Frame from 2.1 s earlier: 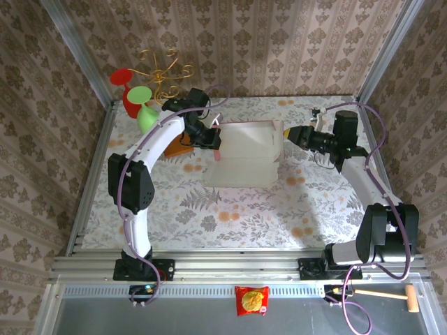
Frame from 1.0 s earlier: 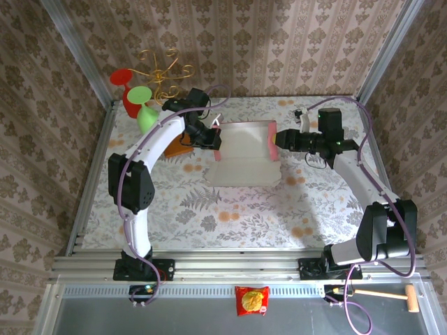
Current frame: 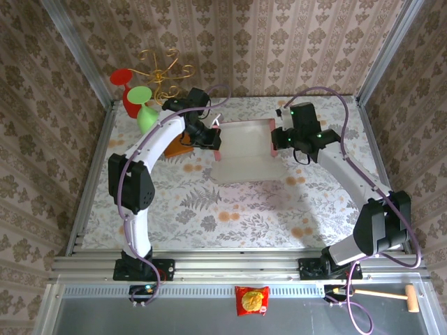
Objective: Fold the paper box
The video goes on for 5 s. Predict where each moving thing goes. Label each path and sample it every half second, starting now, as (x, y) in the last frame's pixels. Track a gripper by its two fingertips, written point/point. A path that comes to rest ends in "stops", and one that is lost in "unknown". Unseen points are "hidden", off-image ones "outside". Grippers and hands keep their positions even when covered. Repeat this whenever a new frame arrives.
pink and white paper box: (247, 151) (247, 151) (247, 151) (247, 150) (247, 149) (247, 149) (242, 152) (240, 153) stops
robot's left gripper: (218, 149)/(218, 149) (218, 150)/(218, 150) (218, 149)/(219, 149) (219, 148)/(220, 148) (221, 147)/(221, 147) (219, 146)/(220, 146) (215, 151)/(218, 151) (218, 149)/(220, 149) (214, 147)/(215, 147) (212, 145)/(212, 145) (207, 140)/(219, 141)
robot's right gripper: (273, 136)/(274, 135) (271, 136)/(274, 136) (270, 139)/(274, 138) (274, 135)/(275, 135) (277, 134)/(278, 134) (276, 133)/(276, 133) (270, 141)/(270, 141) (271, 144)/(271, 144) stops

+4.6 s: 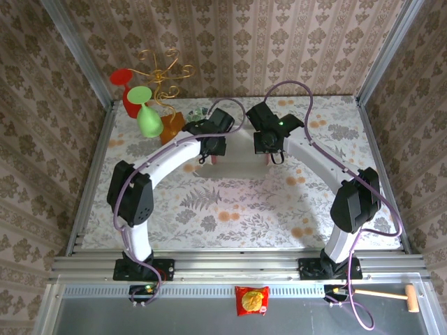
pink and white paper box: (237, 154) (238, 154) (238, 155) (239, 154) (239, 153) (239, 152) (245, 154) (256, 156) (262, 151) (263, 152) (253, 159)
robot's left gripper: (210, 145)/(215, 146) (207, 136)/(220, 137) (208, 142)/(217, 143) (211, 144)/(212, 145) (203, 145)/(215, 146) (214, 144)/(215, 144) (215, 139)/(220, 140) (195, 136)/(202, 133) (204, 172)/(213, 158) (228, 172)/(233, 164) (228, 169)/(228, 169)
robot's right gripper: (268, 145)/(268, 145) (268, 146)/(269, 146) (268, 146)/(269, 146) (268, 147)/(268, 147) (270, 146)/(271, 146) (271, 146)/(272, 146) (277, 143)/(278, 143) (287, 149)/(288, 149) (293, 153)/(293, 153) (292, 156)/(292, 156) (285, 157)/(293, 161)

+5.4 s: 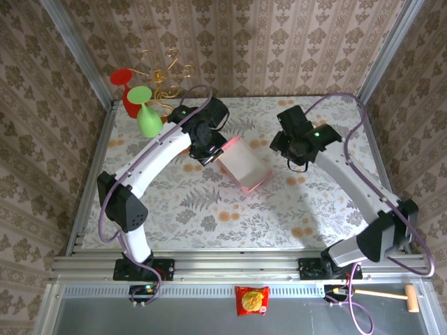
pink and white paper box: (244, 165) (233, 169) (230, 180) (228, 181) (227, 180) (227, 178) (228, 177) (221, 174) (227, 167) stops
robot's left gripper: (216, 158)/(217, 157) (213, 146)/(213, 146) (216, 152)/(217, 152) (219, 152)/(220, 152) (220, 150)/(220, 150) (218, 149)/(218, 149) (219, 148)/(219, 148) (214, 135)/(225, 145) (175, 154)/(192, 158) (185, 147)/(201, 150) (195, 149)/(204, 151)
robot's right gripper: (278, 145)/(293, 154) (264, 130)/(276, 132) (249, 146)/(258, 138) (243, 148)/(249, 140) (241, 146)/(245, 142) (239, 146)/(242, 141) (240, 142)/(240, 142) (245, 146)/(245, 146) (254, 145)/(254, 145) stops

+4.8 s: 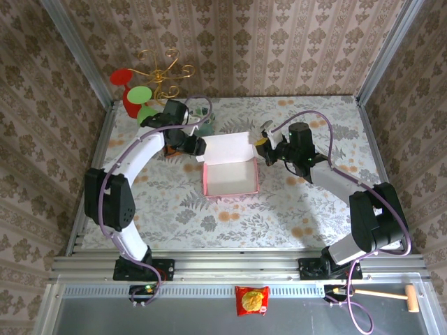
pink and white paper box: (228, 165) (229, 163) (235, 161) (239, 161) (242, 167) (243, 167) (244, 167) (244, 172) stops
robot's left gripper: (193, 148)/(203, 150) (199, 148)/(203, 149) (203, 145)/(203, 145) (211, 149)/(211, 149) (215, 149)/(216, 149) (218, 148)/(218, 148) (219, 146)/(219, 146) (219, 152)/(219, 152) stops
robot's right gripper: (256, 144)/(256, 144) (256, 142)/(257, 142) (257, 142)/(257, 142) (261, 144)/(266, 143) (273, 127)/(286, 130) (278, 133)/(284, 142) (270, 147)/(274, 156) (269, 150)/(271, 157) (273, 151)/(276, 160) (273, 151)/(276, 161) (269, 152)/(272, 161)

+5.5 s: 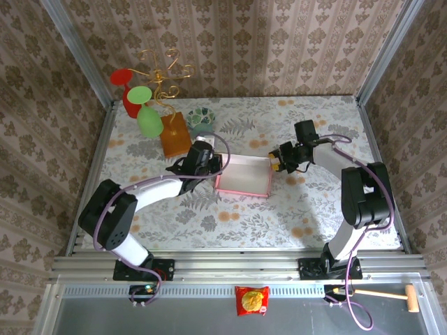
robot's left gripper: (219, 158)/(220, 158) (221, 162)/(222, 162) (223, 169)/(225, 170) (220, 181)/(228, 182) (215, 185)/(225, 184) (190, 179)/(202, 172) (212, 181)/(219, 177) (217, 188)/(223, 186) (217, 188)/(222, 186) stops
robot's right gripper: (269, 159)/(271, 165) (270, 162)/(273, 167) (271, 165)/(274, 168) (270, 168)/(273, 171) (270, 170)/(272, 172) (270, 171)/(272, 173) (271, 172)/(272, 173) (271, 172)/(274, 173) (273, 165)/(284, 172) (266, 181)/(276, 190) (260, 178)/(268, 187)

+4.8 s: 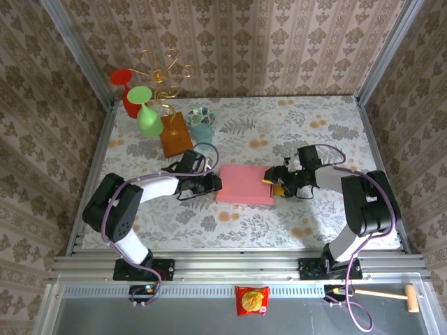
pink and white paper box: (245, 184) (244, 182) (245, 176) (247, 170) (252, 177) (255, 181) (254, 181) (250, 182) (245, 182) stops
robot's left gripper: (217, 189)/(221, 187) (216, 188)/(219, 187) (203, 177)/(213, 172) (209, 152)/(221, 153) (215, 167)/(226, 188) (218, 173)/(228, 197) (230, 178)/(236, 192) (236, 179)/(239, 187) (228, 179)/(231, 187) (224, 183)/(227, 190) (223, 184)/(226, 191)
robot's right gripper: (263, 180)/(272, 189) (254, 179)/(261, 188) (253, 172)/(256, 178) (262, 165)/(263, 172) (266, 171)/(268, 179) (268, 176)/(270, 184) (267, 176)/(269, 184) (266, 172)/(269, 184) (282, 153)/(287, 169) (282, 151)/(287, 153) (276, 166)/(281, 164)

